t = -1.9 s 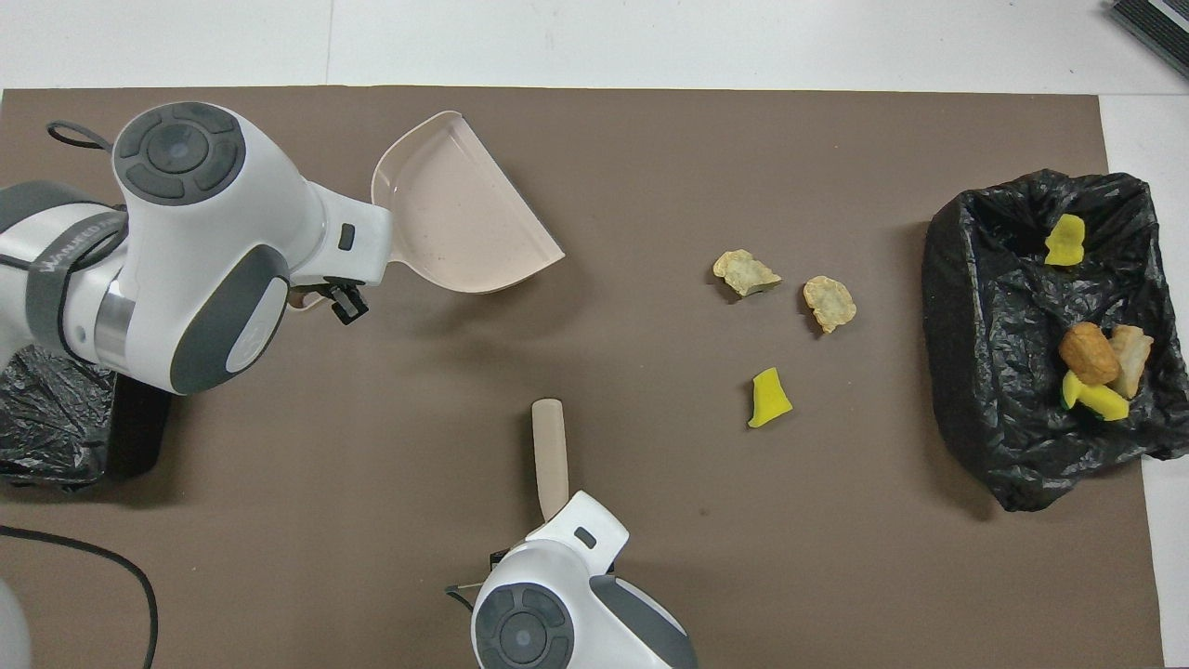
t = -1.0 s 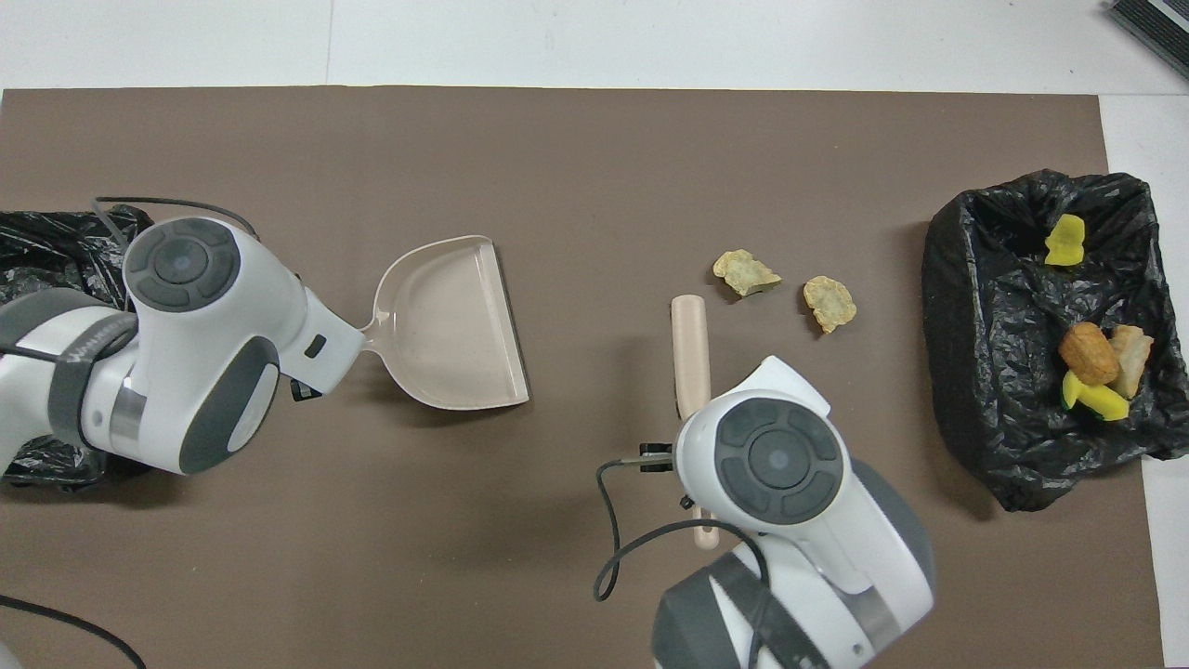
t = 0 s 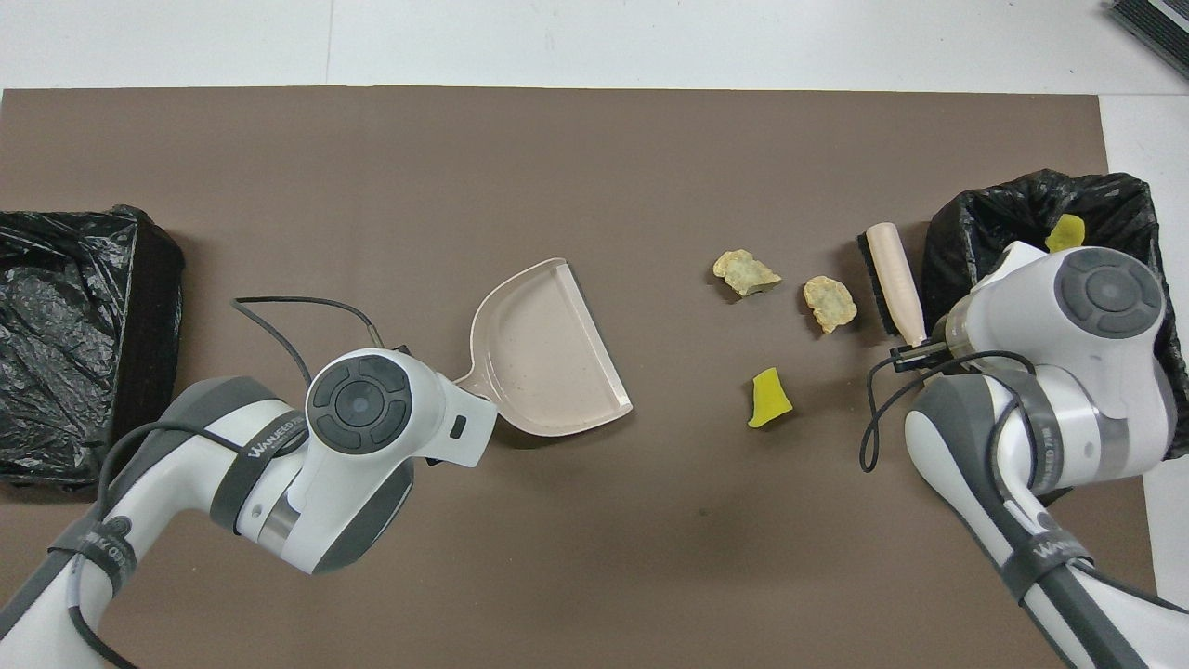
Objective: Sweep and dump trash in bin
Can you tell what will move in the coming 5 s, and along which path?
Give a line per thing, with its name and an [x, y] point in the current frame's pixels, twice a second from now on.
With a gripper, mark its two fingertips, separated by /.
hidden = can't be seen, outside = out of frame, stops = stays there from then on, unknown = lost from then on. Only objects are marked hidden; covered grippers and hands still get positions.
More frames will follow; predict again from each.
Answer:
beige hand brush: [921, 334] [835, 328] [743, 345] [645, 375] [605, 385] [680, 386] [770, 426] [807, 471] [757, 459] [647, 430] [627, 426]
croissant piece: [747, 273] [723, 268] [649, 275] [586, 296] [539, 313] [532, 316] [533, 316] [533, 316] [533, 316] [532, 314] [519, 307]
croissant piece: [829, 303] [775, 305] [687, 329] [605, 359] [587, 368] [589, 368] [589, 368] [589, 368] [589, 368] [558, 372] [517, 367]
yellow-green sponge piece: [769, 398] [769, 398] [769, 398] hidden hidden hidden [769, 398] [769, 398] [727, 384] [610, 368] [556, 359]
robot's right gripper: [929, 356]/[910, 360] [853, 345]/[835, 352] [764, 363]/[748, 372] [669, 403]/[653, 411] [615, 421]/[597, 427] [701, 402]/[682, 407] [784, 440]/[764, 439] [829, 511]/[809, 505] [766, 490]/[747, 485] [649, 451]/[630, 450] [618, 456]/[600, 459]

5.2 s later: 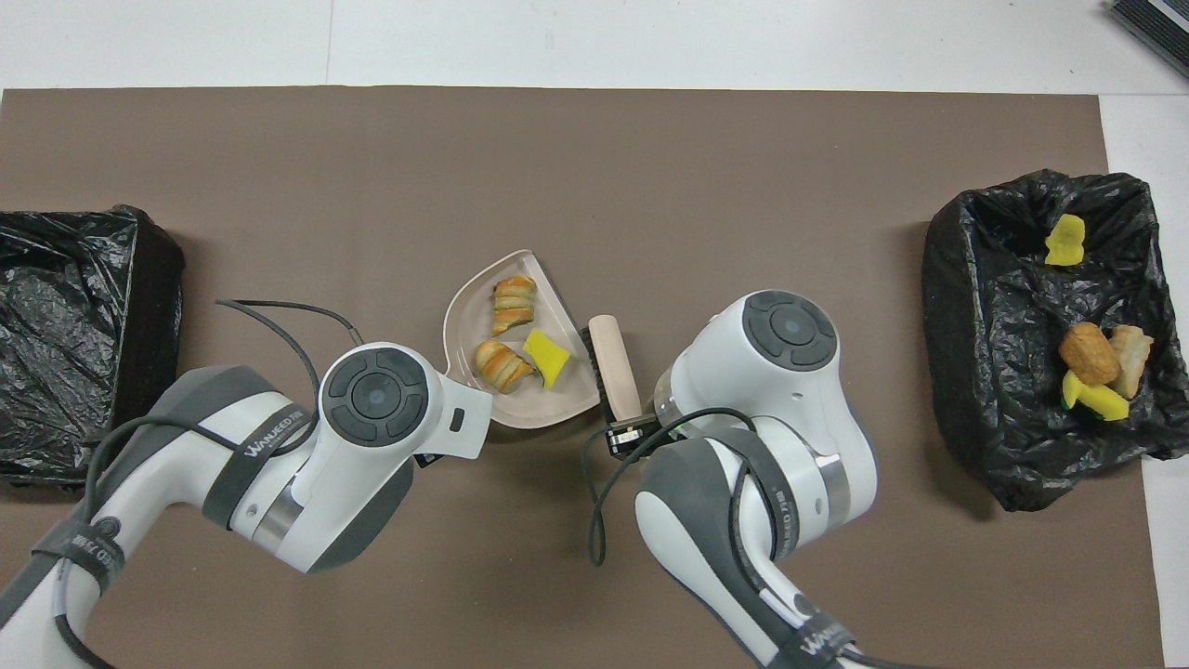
beige dustpan: [503, 351] [480, 316] [340, 251] [179, 249] [61, 286] [14, 353] [1, 425] [0, 440] [4, 369] [106, 262] [308, 228]
beige hand brush: [632, 427] [678, 423] [618, 476] [564, 517] [541, 528] stops
croissant piece: [513, 303] [474, 266] [327, 208] [178, 205] [47, 239] hidden [32, 299] [37, 308] [39, 303] [39, 303] hidden
croissant piece: [502, 364] [483, 329] [351, 268] [201, 267] [57, 309] hidden hidden [67, 410] [89, 429] stops
yellow-green sponge piece: [546, 357] [521, 308] [384, 231] [233, 225] [96, 276] [20, 334] [16, 383] [63, 369] stops
robot's left gripper: [411, 417]/[399, 397] [410, 400]/[393, 383] [305, 361]/[281, 352] [121, 362]/[94, 354] outside outside outside outside outside outside [265, 344]/[236, 334]
robot's right gripper: [653, 449]/[635, 453] [698, 445]/[678, 448] [637, 495]/[617, 496] [574, 549]/[554, 551] [552, 555]/[530, 556] [578, 523]/[503, 521] [673, 452]/[586, 456] [814, 362]/[722, 380] [941, 313]/[847, 333] [1075, 300]/[977, 303] [1108, 293]/[1007, 292]

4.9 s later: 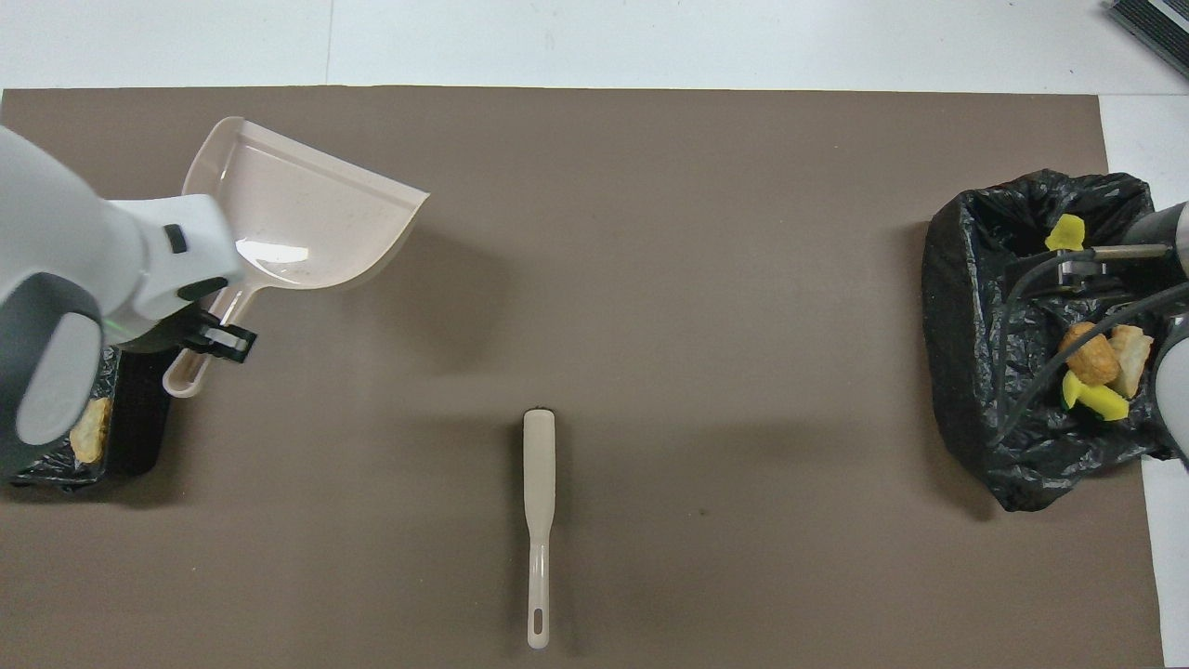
beige dustpan: [288, 227] [479, 237] [556, 249] stops
robot's left gripper: [239, 346]/[210, 336] [480, 352]/[453, 350] [558, 353]/[534, 351] [553, 341]/[531, 339] [540, 301]/[472, 302] [424, 263]/[343, 270] [251, 294]/[154, 289] [142, 303]/[31, 306] [115, 338]/outside stops
robot's right gripper: [1109, 293]/[1008, 292] [1106, 316]/[1005, 315] [1108, 342]/[1007, 342] stops

